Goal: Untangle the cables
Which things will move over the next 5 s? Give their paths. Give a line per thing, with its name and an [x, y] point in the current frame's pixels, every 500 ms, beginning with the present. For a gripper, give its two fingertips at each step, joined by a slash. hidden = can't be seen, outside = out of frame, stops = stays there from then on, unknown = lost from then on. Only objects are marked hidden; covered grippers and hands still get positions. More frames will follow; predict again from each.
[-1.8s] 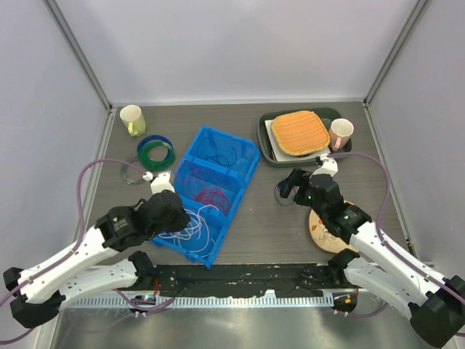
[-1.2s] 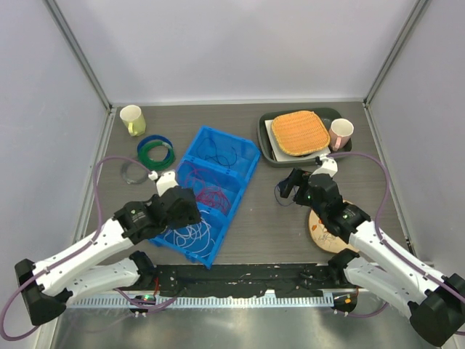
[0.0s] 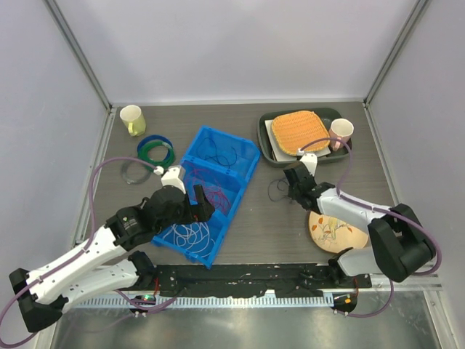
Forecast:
thin black cable: [280, 190] [259, 199] [248, 207] [246, 214] [245, 218] [243, 218] [241, 208] [236, 185] [227, 147] [228, 148] [229, 155]
robot's left gripper: [189, 209]/[213, 208] [212, 208]/[233, 211] [240, 207]/[257, 218] [245, 209]/[260, 226] [244, 197]/[261, 215] [255, 210]/[255, 211] [250, 206]/[250, 206] [237, 181]/[237, 181] [227, 137]/[228, 137] [231, 122]/[232, 122] [230, 141]/[235, 141]
robot's right gripper: [296, 190]/[297, 190] [270, 180]/[270, 180] [255, 196]/[255, 196] [252, 200]/[252, 200] [250, 205]/[250, 205] [252, 201]/[252, 201] [251, 201]/[260, 201] [287, 175]/[305, 178] [293, 176]/[314, 183] stops

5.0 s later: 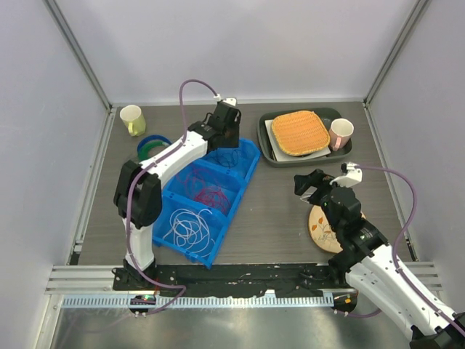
small white cable bundle: [309, 195] [309, 195] [309, 195] hidden hidden hidden [300, 191] [284, 175] [250, 187] [248, 189] [244, 188]
robot's left gripper: [228, 142]/[237, 142] [221, 141]/[246, 140] [215, 179]/[240, 184] [202, 188]/[227, 191] [200, 190]/[224, 193] [200, 190]/[225, 192] [201, 190]/[225, 193] [210, 193]/[233, 197] [221, 194]/[243, 197] [246, 189]/[259, 189] [248, 188]/[249, 188]
robot's right gripper: [296, 177]/[317, 184] [297, 180]/[319, 189] [286, 180]/[309, 187] [289, 182]/[310, 194] [293, 187]/[308, 198] [300, 190]/[309, 197] [303, 193]/[303, 193] [282, 182]/[282, 182] [257, 199]/[257, 199] [257, 203]/[257, 203] [257, 201]/[265, 191]

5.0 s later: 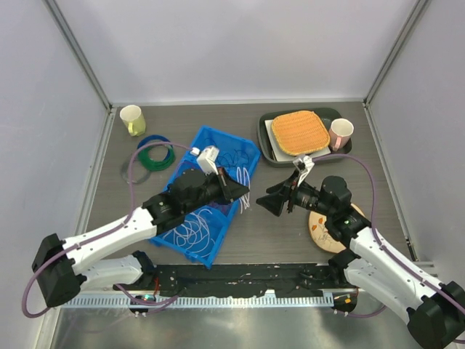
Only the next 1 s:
small white cable bundle: [243, 188] [221, 205] [200, 223]
robot's left gripper: [247, 188]/[247, 188] [207, 211]/[207, 211] [171, 228]/[188, 221]
robot's right gripper: [257, 200]/[266, 190] [270, 187]/[288, 183] [275, 184]/[295, 183]

